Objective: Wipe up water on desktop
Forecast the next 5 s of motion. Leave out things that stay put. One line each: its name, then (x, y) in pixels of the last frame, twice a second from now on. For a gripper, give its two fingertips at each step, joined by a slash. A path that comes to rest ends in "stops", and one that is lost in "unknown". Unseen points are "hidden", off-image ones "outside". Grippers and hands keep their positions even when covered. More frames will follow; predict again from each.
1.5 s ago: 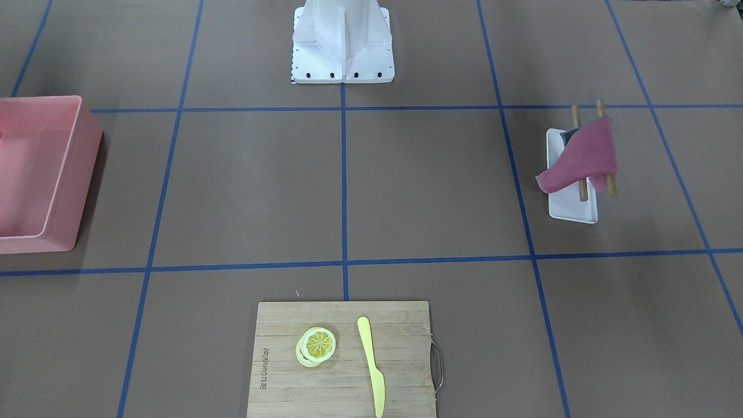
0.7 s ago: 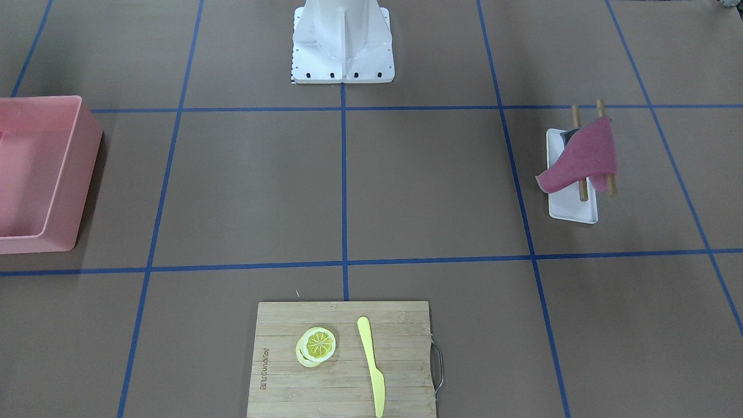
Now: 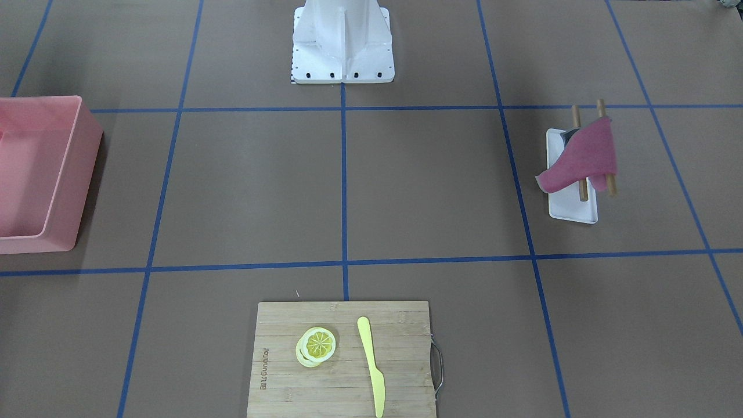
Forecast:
pink cloth: (584, 158) (584, 158) (584, 158) (584, 158) (584, 158) (584, 158) (566, 167) (537, 170) (486, 155) (435, 141) (395, 131)
robot's left gripper: outside (741, 155)/(700, 138) (669, 155)/(639, 141) (632, 155)/(612, 144) (617, 154)/(608, 149) (612, 151)/(611, 151) (601, 153)/(601, 153) (572, 162)/(572, 162) (515, 155)/(515, 154) (441, 137)/(441, 137) (408, 116)/(408, 116)
robot's right gripper: outside outside (41, 147)/outside (56, 148)/(8, 148) (57, 148)/(9, 148) (58, 149)/(10, 149) (96, 158)/(45, 164) (249, 157)/(200, 173) (338, 133)/(294, 150) (373, 126)/(336, 140) (376, 129)/(351, 140)

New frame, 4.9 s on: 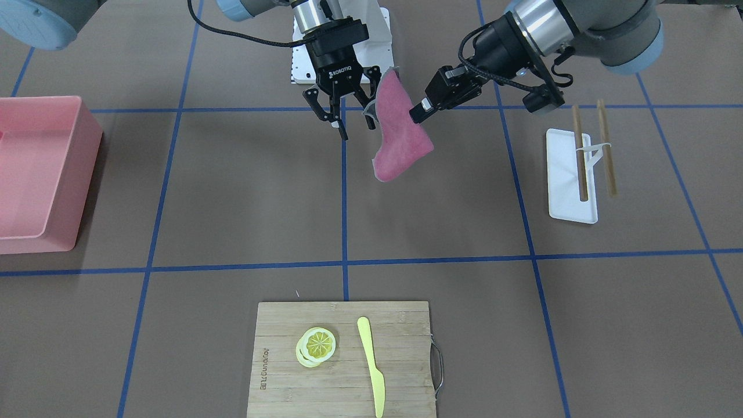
pink cloth: (397, 130) (388, 132) (379, 135) (378, 134) (377, 134) (327, 156) (265, 182) (203, 208) (186, 215) (187, 215) (217, 206)
robot's left gripper: (415, 118)/(414, 118) (393, 112)/(393, 112) (385, 119)/(385, 119) (387, 122)/(387, 122) (398, 124)/(391, 122) (516, 139)/(489, 128) (663, 154)/(630, 140) outside/(742, 147) outside stops
robot's right gripper: (374, 131)/(349, 141) (379, 128)/(352, 139) (383, 121)/(351, 135) (378, 125)/(363, 131) (368, 126)/(367, 126) (339, 136)/(338, 137) (280, 176)/(279, 176) (194, 199)/(193, 199) (133, 195)/(132, 195) (212, 202)/(211, 202) (332, 186)/(331, 185)

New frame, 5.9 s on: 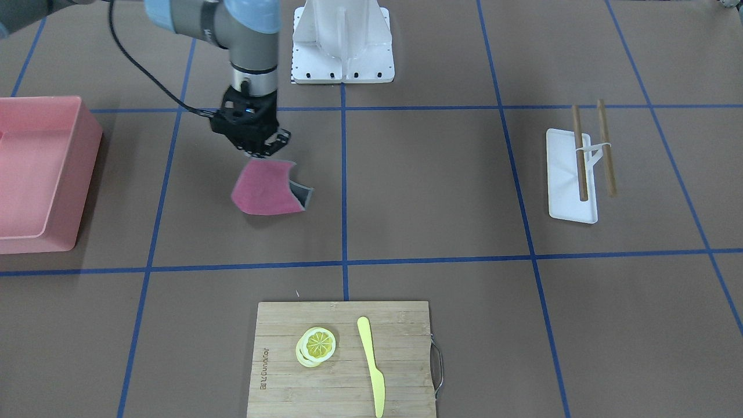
pink cloth: (268, 189) (148, 167) (154, 163) (177, 162) (179, 160) (14, 147) hidden hidden hidden (22, 172) (22, 172)
robot's right gripper: (193, 153)/(192, 153) (138, 144)/(136, 143) (257, 151)/(256, 151) (308, 142)/(307, 142) (167, 136)/(166, 136) outside outside outside outside outside outside

